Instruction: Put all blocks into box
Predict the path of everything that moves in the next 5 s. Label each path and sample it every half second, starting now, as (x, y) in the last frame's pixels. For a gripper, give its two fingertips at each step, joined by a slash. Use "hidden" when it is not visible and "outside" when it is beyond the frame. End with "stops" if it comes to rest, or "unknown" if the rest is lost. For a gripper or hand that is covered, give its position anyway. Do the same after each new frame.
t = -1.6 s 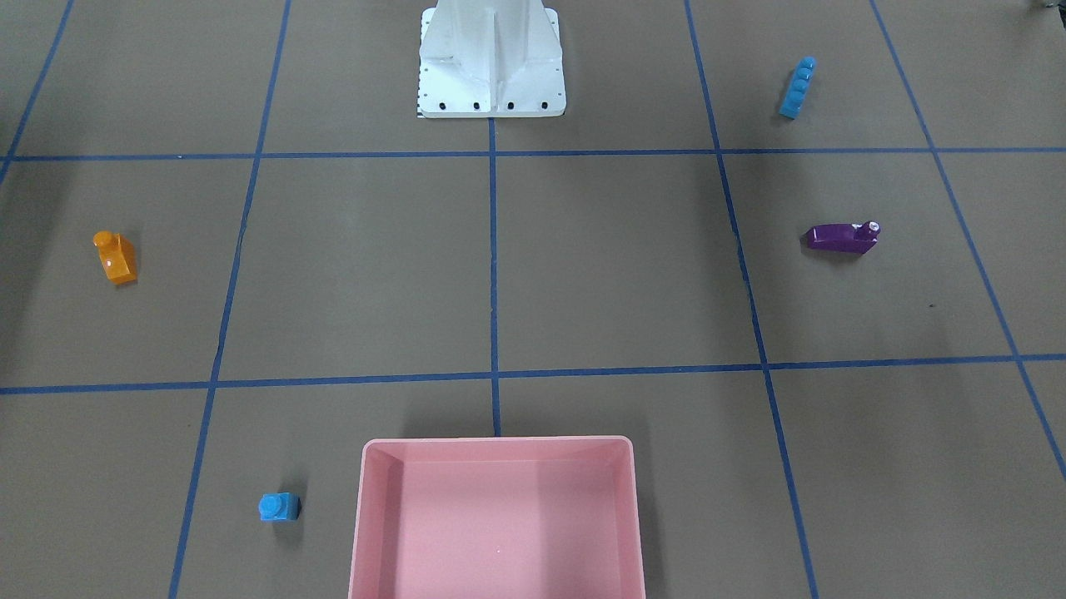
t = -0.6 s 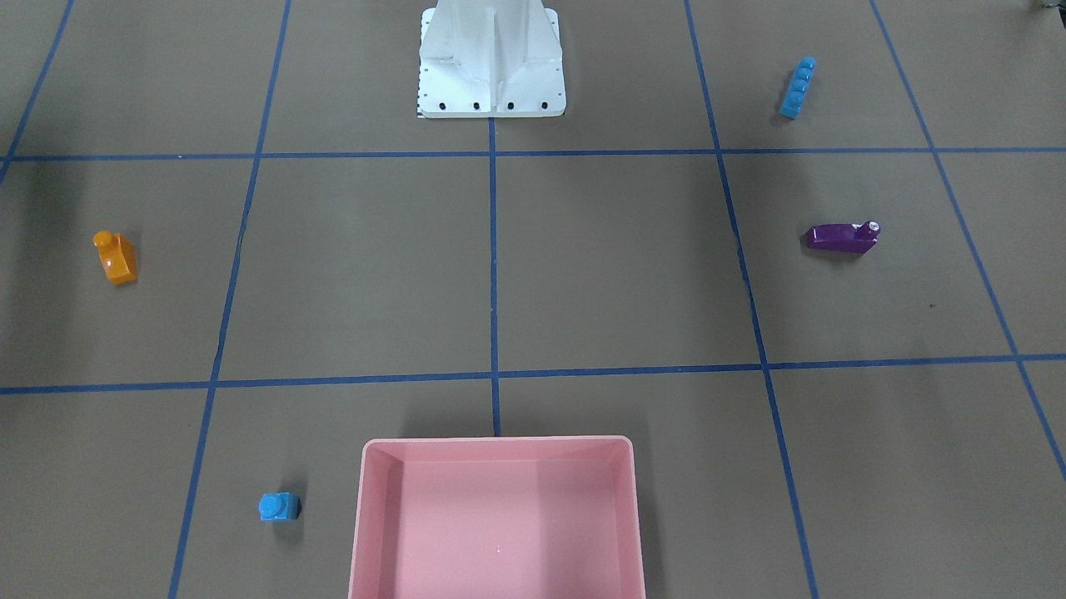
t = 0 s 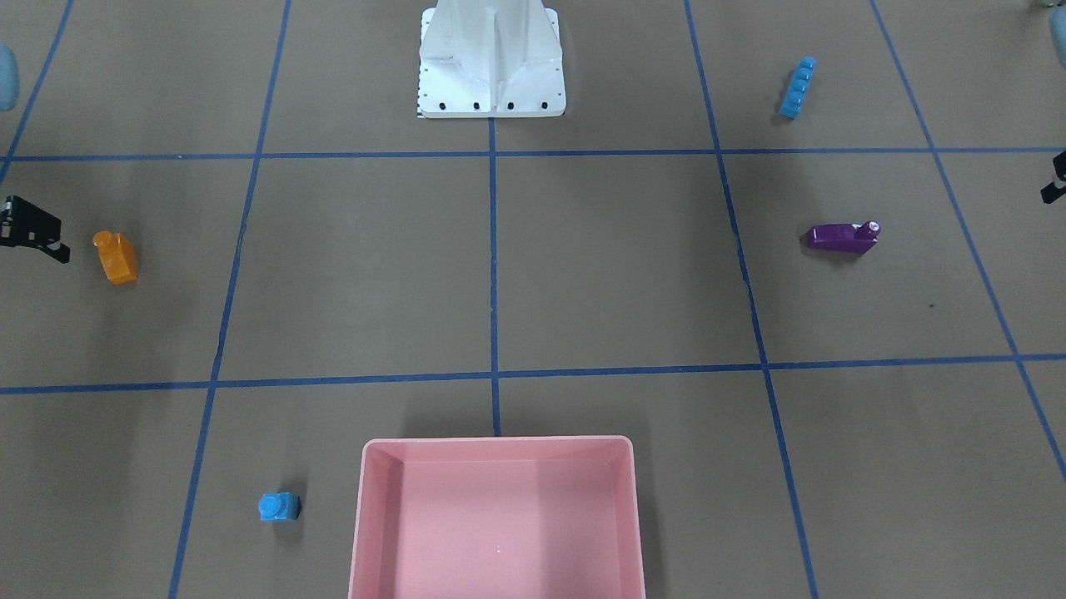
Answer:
orange block: (115, 258) (115, 258) (115, 258) (108, 259) (99, 260) (90, 261) (115, 265) (163, 272) (211, 279) (257, 312) (304, 370)
robot's left gripper: outside/(1046, 200) outside/(1044, 207) outside/(1044, 208) outside/(1044, 207) outside/(1039, 208) (1027, 236)/(965, 214) (950, 250)/(898, 214) (905, 251)/(863, 210) (883, 254)/(845, 213) (874, 254)/(837, 213) (866, 253)/(831, 213)
robot's right gripper: (68, 259)/outside (123, 252)/(58, 271) (139, 247)/(76, 265) (138, 252)/(86, 267) (127, 256)/(104, 262) (98, 252)/(73, 259) (134, 265)/(109, 271) (180, 273)/(155, 278) (229, 276)/(204, 281) (274, 306)/(248, 309) (323, 353)/(295, 355)

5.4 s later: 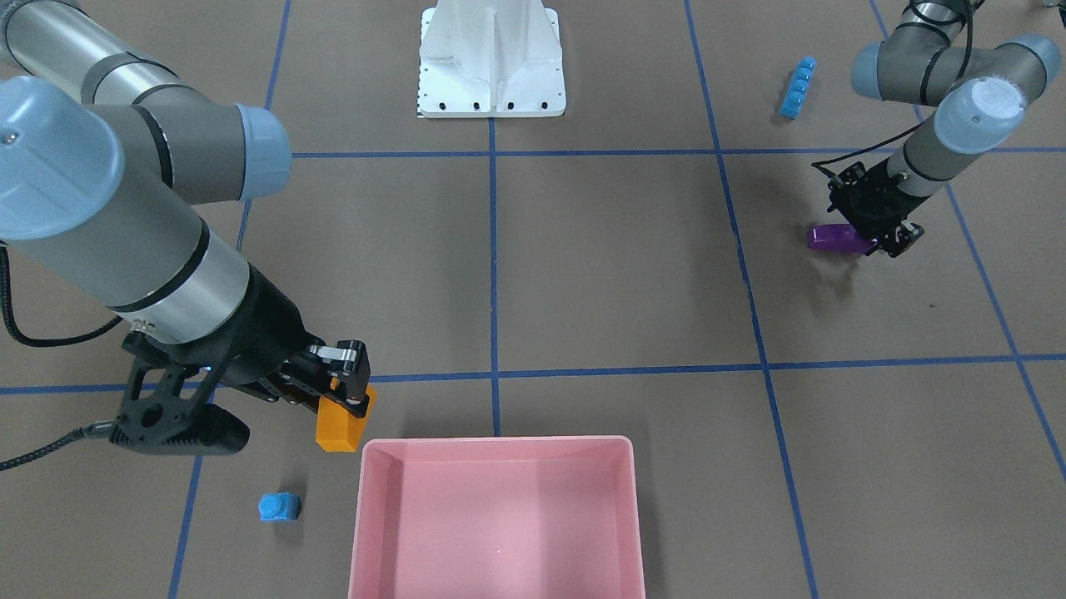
orange block: (343, 418) (372, 459) (400, 501) (432, 510) (457, 516) (465, 516) stops
purple block: (843, 238) (835, 235) (828, 233) (819, 223) (799, 223) (753, 244) (693, 328) (631, 421) (569, 514) (549, 544) (544, 552)
robot's left gripper: (867, 253)/(833, 214) (860, 250)/(832, 221) (841, 235)/(825, 222) (825, 222)/(810, 207) (813, 226)/(794, 212) (760, 244)/(738, 230) (699, 327)/(673, 316) (614, 452)/(584, 446) (559, 518)/(528, 516) (581, 547)/(552, 548) (560, 545)/(523, 546)
robot's right gripper: (363, 407)/(333, 408) (389, 455)/(357, 455) (420, 488)/(388, 489) (465, 501)/(435, 503) (473, 509)/(418, 512) (469, 502)/(386, 507) (374, 462)/(289, 476) (302, 451)/(220, 472) (288, 471)/(210, 497) (284, 491)/(211, 519) (300, 497)/(229, 525)

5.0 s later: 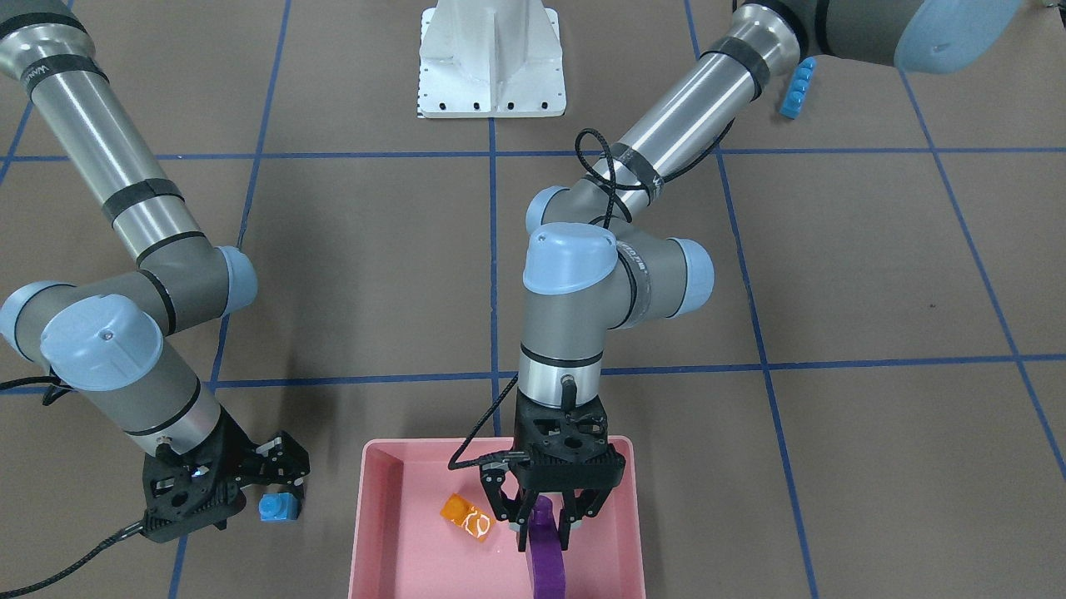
purple block: (545, 552) (528, 544) stops
small blue block: (278, 507) (278, 507) (278, 507) (279, 509) (281, 511) (283, 514) (334, 530) (391, 547) (446, 564) stops
robot's left gripper: (560, 546)/(525, 547) (564, 534)/(482, 534) (555, 504)/(467, 501) (674, 431)/(595, 419) (809, 322)/(733, 303) (885, 221)/(815, 206) (913, 181)/(848, 166) (905, 149)/(844, 132) (876, 121)/(823, 101) (852, 98)/(804, 78) (826, 93)/(780, 75)
robot's right gripper: (299, 496)/(228, 524) (312, 498)/(243, 525) (310, 498)/(246, 522) (299, 509)/(268, 521) (299, 525)/(272, 535) (306, 516)/(275, 527) (364, 525)/(331, 534) (446, 529)/(411, 539) (474, 523)/(394, 544) (429, 433)/(337, 451) (328, 293)/(235, 305)

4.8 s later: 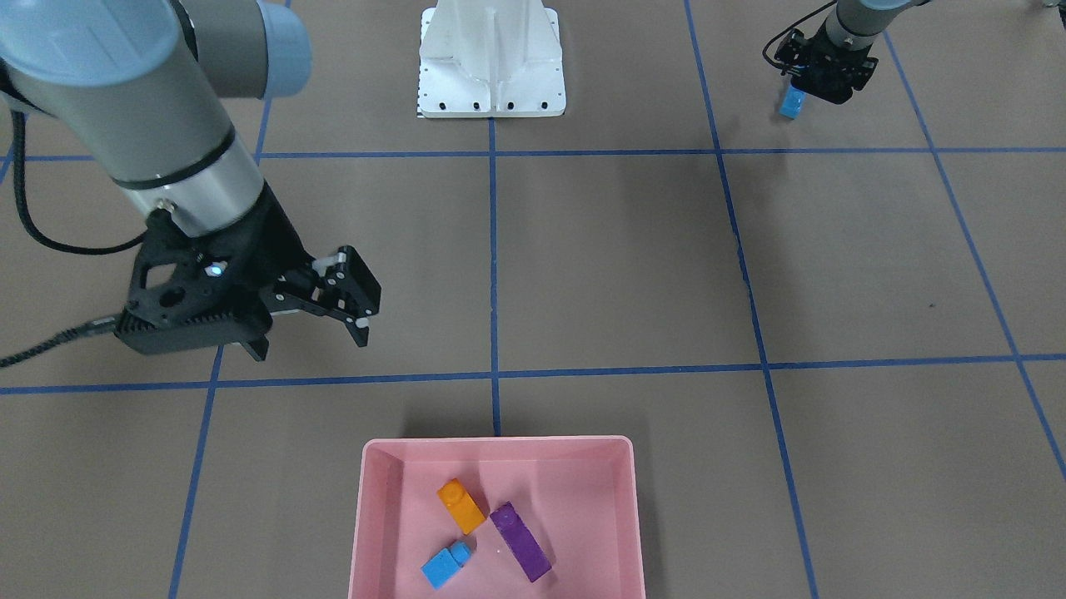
long blue block: (798, 88) (798, 88) (798, 88) (796, 89) (791, 86) (785, 78) (778, 73) (736, 127) (694, 174) (650, 208) (614, 236)
robot's left gripper: (831, 93)/(785, 75) (823, 92)/(778, 75) (826, 95)/(781, 79) (817, 95)/(784, 83) (800, 85)/(785, 79) (793, 71)/(777, 64) (788, 77)/(773, 68) (758, 125)/(741, 115) (699, 188)/(680, 181) (651, 224)/(631, 217) (627, 229)/(606, 223)
robot's right gripper: (363, 342)/(271, 355) (281, 236)/(185, 247) (202, 202)/(101, 211) (128, 172)/(22, 180) (54, 166)/outside (7, 152)/outside outside outside outside outside outside

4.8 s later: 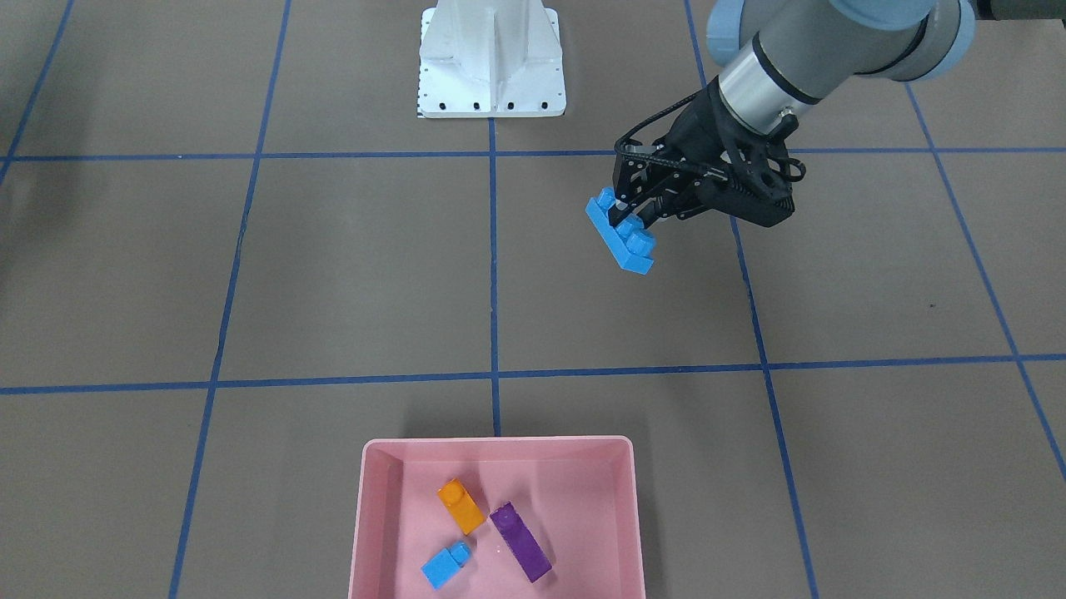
orange block: (461, 506) (461, 506) (461, 506) (461, 506) (461, 506) (461, 506) (452, 496) (440, 483) stops
long blue block: (620, 231) (603, 246) (587, 261) (570, 276) (506, 335) (485, 443) (493, 526) (505, 572) stops
robot's left gripper: (633, 229)/(612, 223) (616, 228)/(595, 221) (612, 232)/(591, 226) (589, 266)/(567, 260) (516, 323)/(491, 318) (494, 433)/(467, 431) (510, 512)/(479, 517) (573, 515)/(497, 538) (650, 493)/(577, 521) (834, 441)/(759, 455) (968, 421)/(888, 430)
robot's right gripper: outside outside outside outside outside outside outside outside outside outside (206, 414)/(166, 420)

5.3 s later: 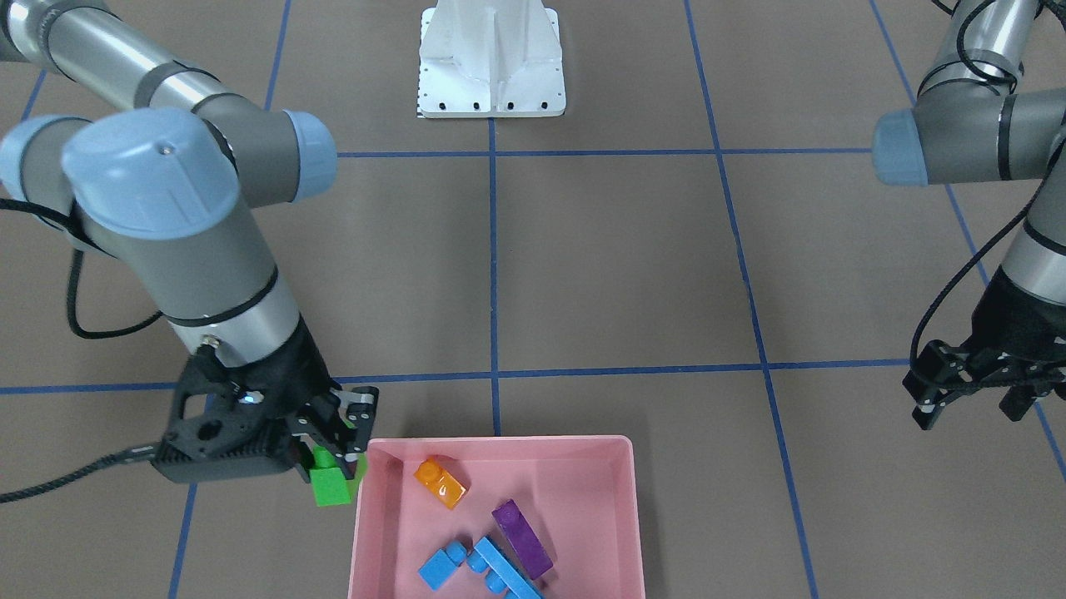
green block: (335, 476) (401, 475) (468, 474) (486, 471) stops
robot's left gripper: (1005, 417)/(923, 424) (1063, 385)/(977, 383) (1057, 325)/(979, 316) (1064, 288)/(992, 278) outside/(1001, 271) outside/(1006, 264) outside/(1021, 233) outside/(1049, 207) outside outside outside
robot's right gripper: (341, 469)/(307, 472) (438, 523)/(406, 526) (450, 538)/(379, 545) (341, 538)/(239, 556) (74, 457)/outside outside outside outside outside stops

